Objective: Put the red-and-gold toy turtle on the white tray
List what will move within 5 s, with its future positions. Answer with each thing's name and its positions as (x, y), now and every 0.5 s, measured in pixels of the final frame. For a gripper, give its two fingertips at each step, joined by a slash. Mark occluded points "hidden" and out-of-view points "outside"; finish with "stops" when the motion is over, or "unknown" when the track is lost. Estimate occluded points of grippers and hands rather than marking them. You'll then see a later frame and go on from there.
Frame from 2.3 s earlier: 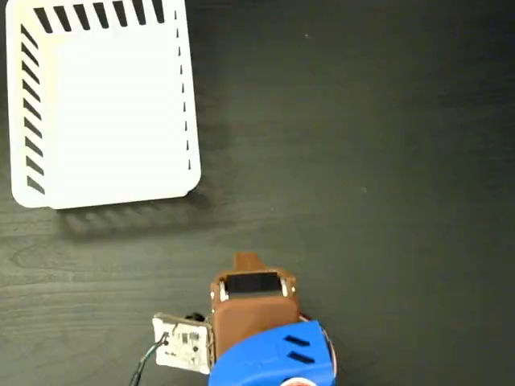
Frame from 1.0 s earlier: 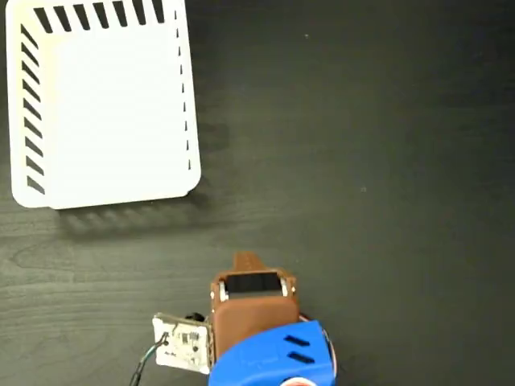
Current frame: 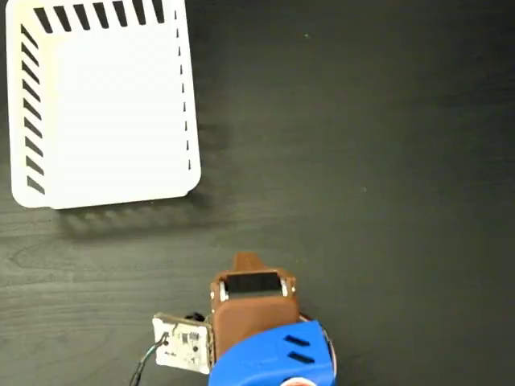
red-and-gold toy turtle: hidden hidden (509, 98) (360, 75) (331, 70) (331, 70) (331, 70) (331, 70) hidden hidden (331, 70)
brown robot gripper: (246, 255)/(249, 268) (246, 255)/(249, 268) (246, 255)/(249, 268) (246, 255)/(249, 268) (246, 255)/(249, 268) (246, 255)/(249, 268) (246, 255)/(249, 268) (244, 254)/(246, 268) (272, 177)/(272, 201) (308, 80)/(306, 117) (322, 47)/(318, 105)

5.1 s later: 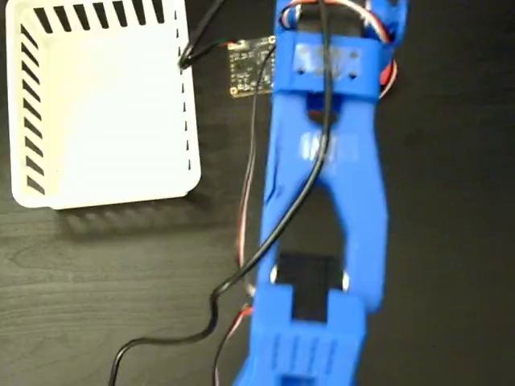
red-and-gold toy turtle: (331, 70) (331, 70) (331, 70) (331, 70) (335, 70) (325, 70) (219, 67) (113, 63) (100, 96) (102, 107) (114, 113)
brown robot gripper: (323, 44)/(319, 106) (328, 34)/(323, 103) (331, 30)/(326, 99) (335, 30)/(331, 96) (339, 35)/(335, 96) (328, 36)/(324, 98) (215, 36)/(222, 96) (102, 37)/(120, 95) (87, 68)/(105, 130) (87, 75)/(105, 146) (90, 74)/(109, 148)

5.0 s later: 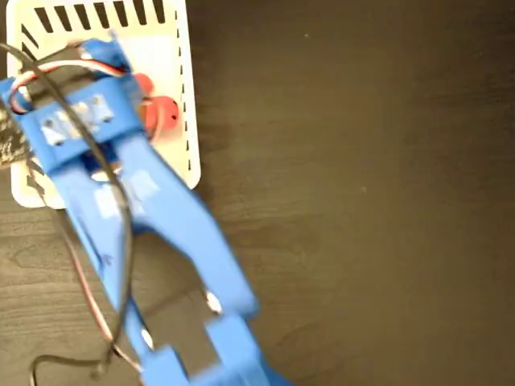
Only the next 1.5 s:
brown robot gripper: (90, 74)/(109, 148) (132, 78)/(147, 121) (226, 179)/(231, 197) (252, 244)/(254, 258)

